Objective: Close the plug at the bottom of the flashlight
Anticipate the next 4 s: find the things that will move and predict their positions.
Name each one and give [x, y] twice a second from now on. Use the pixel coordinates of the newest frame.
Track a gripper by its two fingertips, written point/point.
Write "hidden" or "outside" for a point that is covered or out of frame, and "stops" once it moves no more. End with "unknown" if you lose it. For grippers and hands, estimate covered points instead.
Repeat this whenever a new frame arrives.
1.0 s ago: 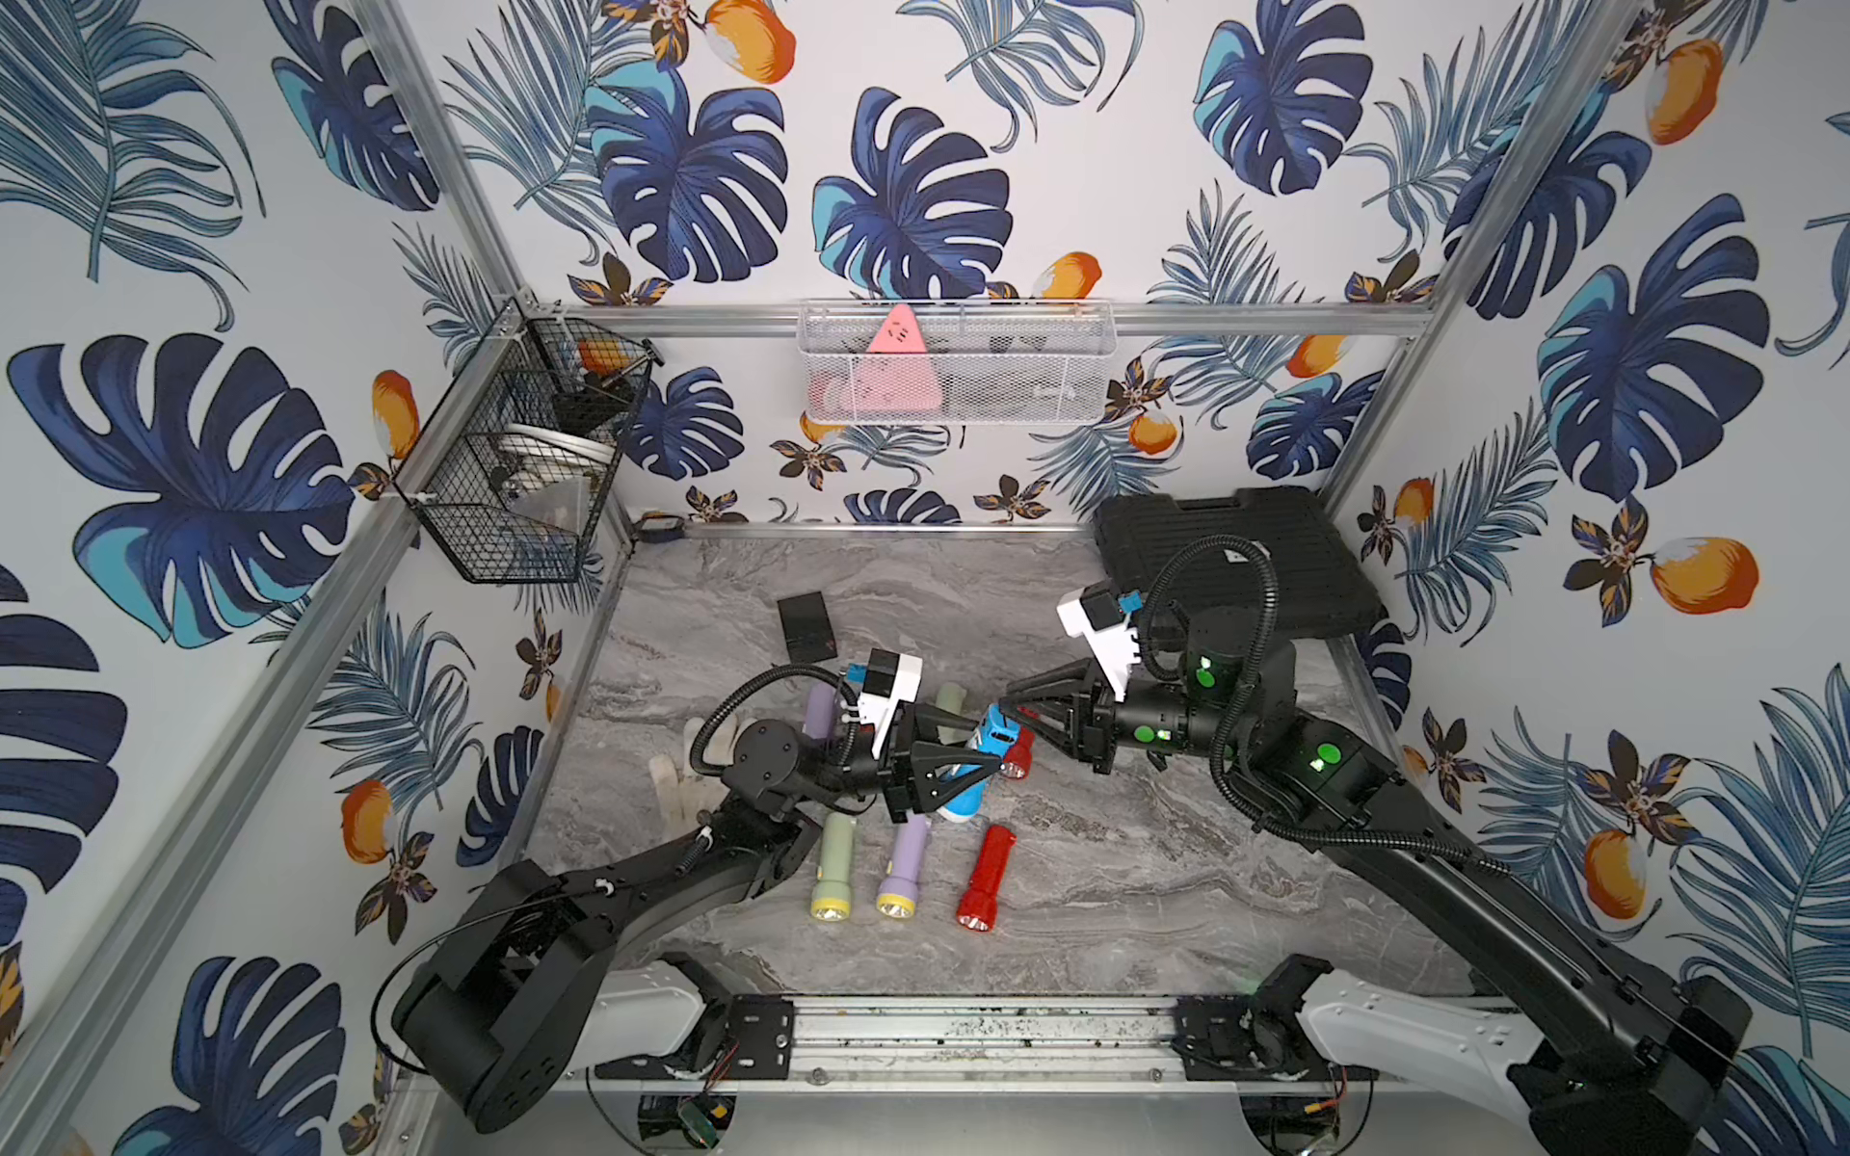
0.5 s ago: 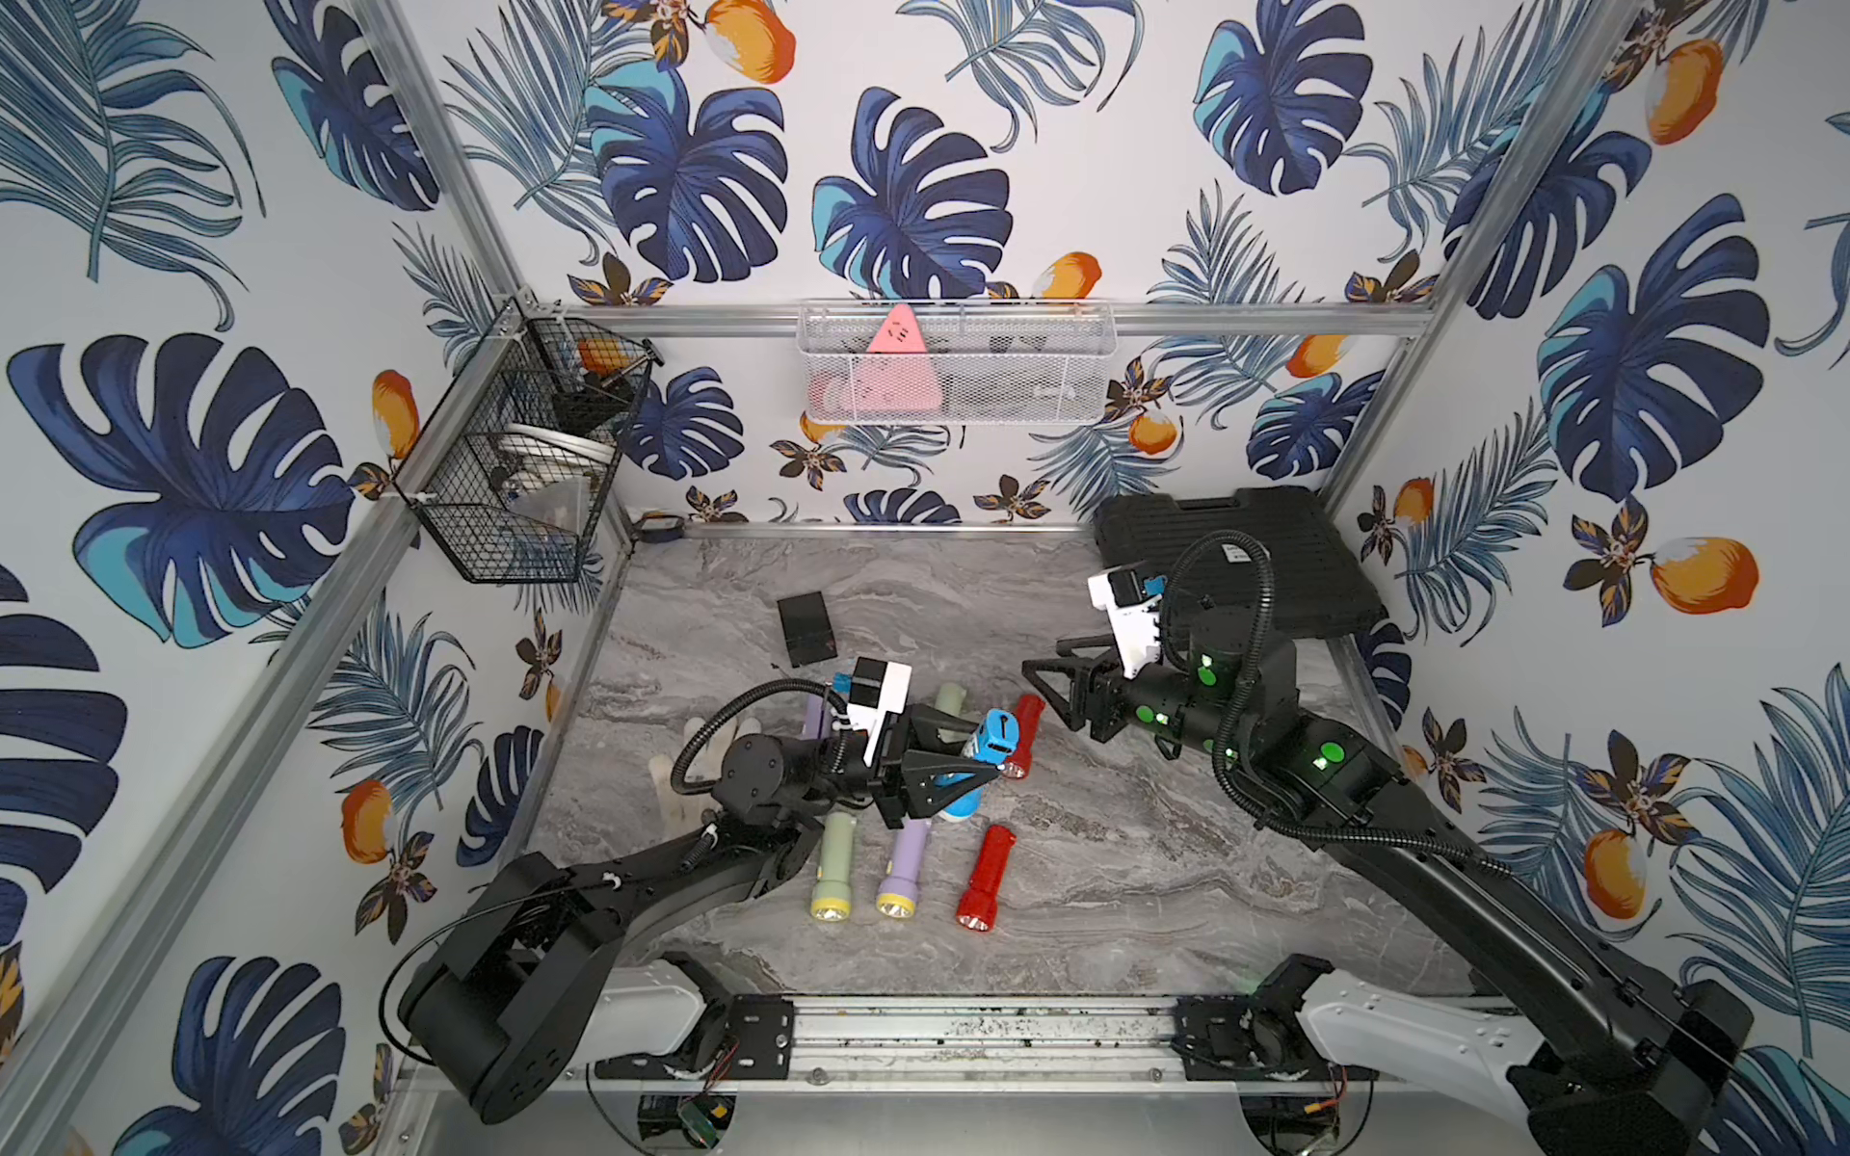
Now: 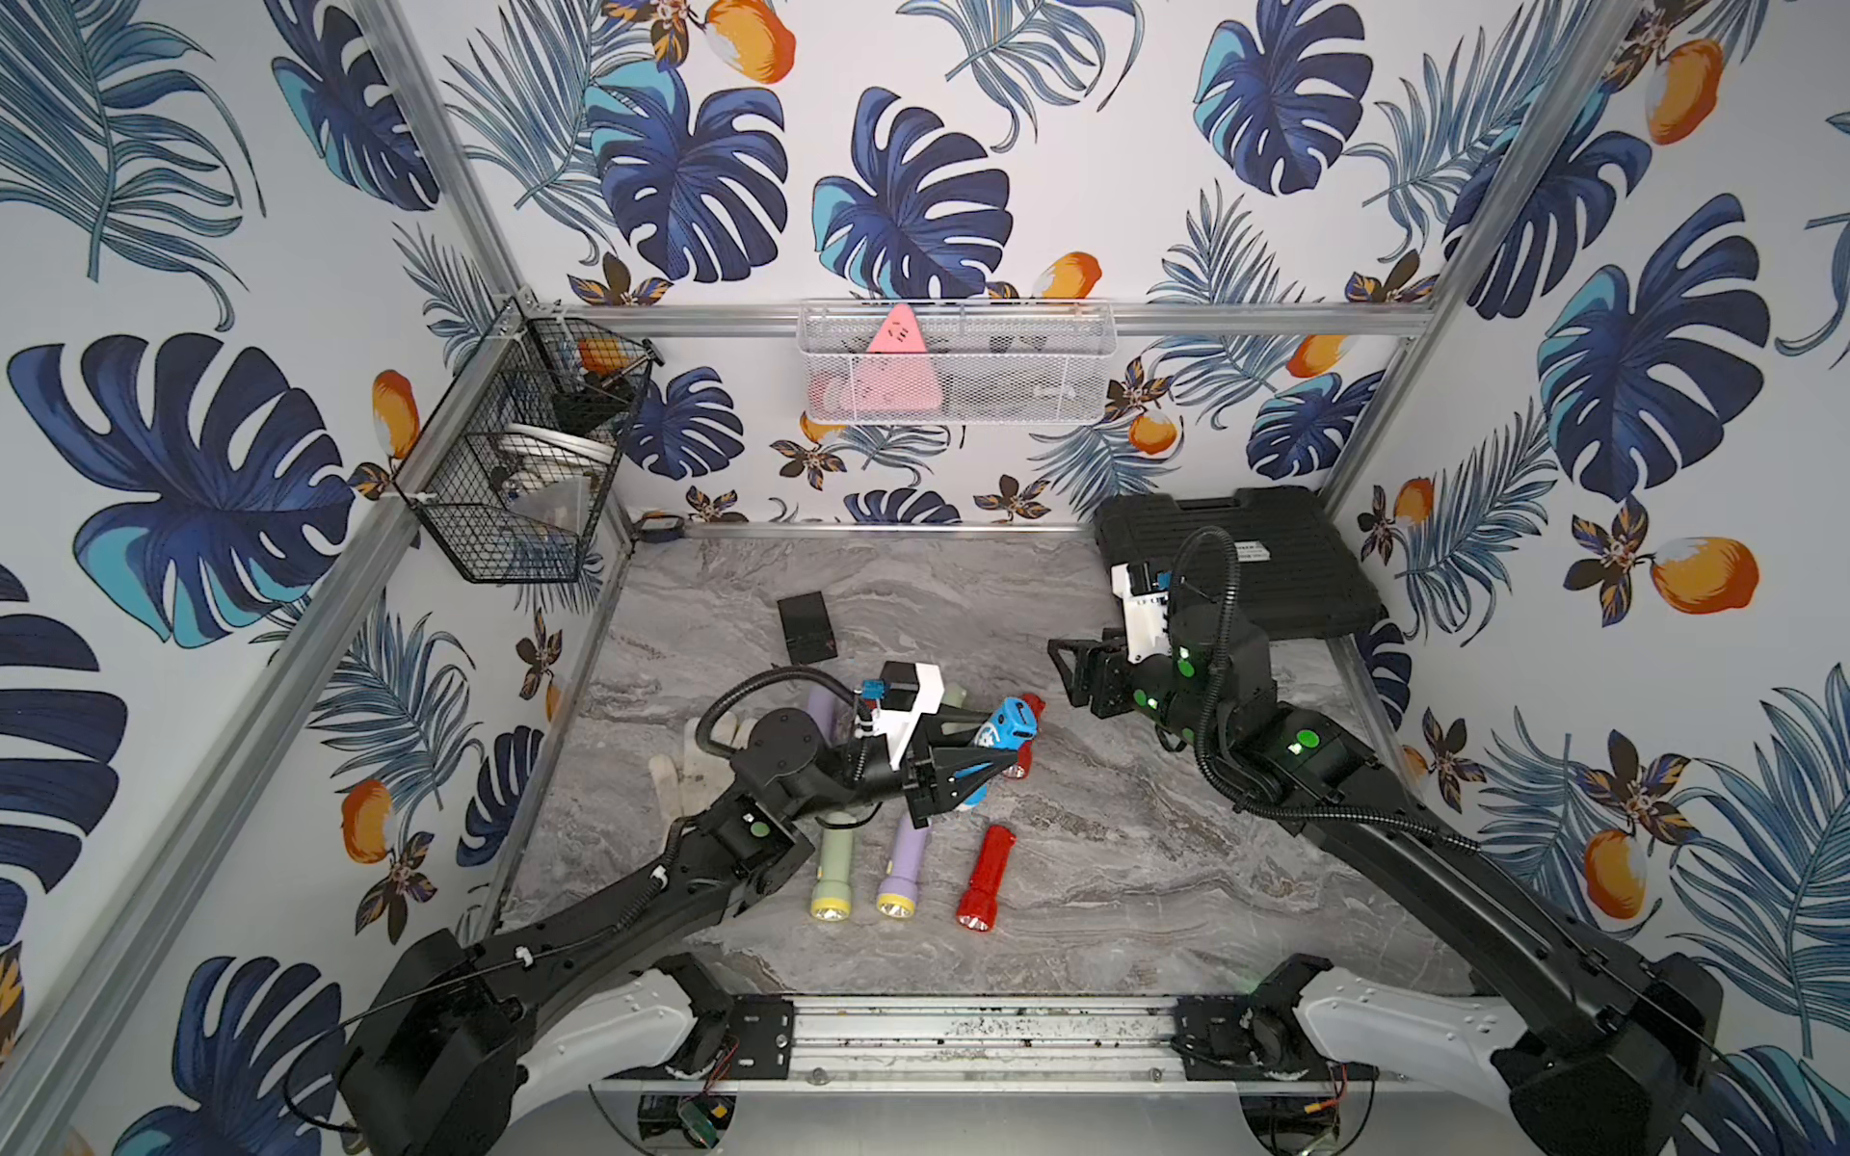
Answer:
blue flashlight: [991, 751] [1003, 766] hidden hidden hidden hidden [1078, 881] stops
robot's left gripper: [1006, 726]/[1016, 756] [1000, 755]/[1022, 776] [988, 779]/[1015, 793] [1053, 856]/[1080, 871] [1072, 861]/[1099, 873] [1056, 854]/[1110, 877] [972, 735]/[1050, 754] [758, 682]/[831, 691] [729, 711]/[798, 714]
robot's right gripper: [1051, 644]/[1103, 634] [1168, 653]/[1220, 676] [1190, 657]/[1251, 696] [1197, 658]/[1257, 698] [1200, 656]/[1259, 698] [1210, 661]/[1273, 703] [1218, 686]/[1289, 716] [1214, 702]/[1285, 729] [1202, 686]/[1271, 708]

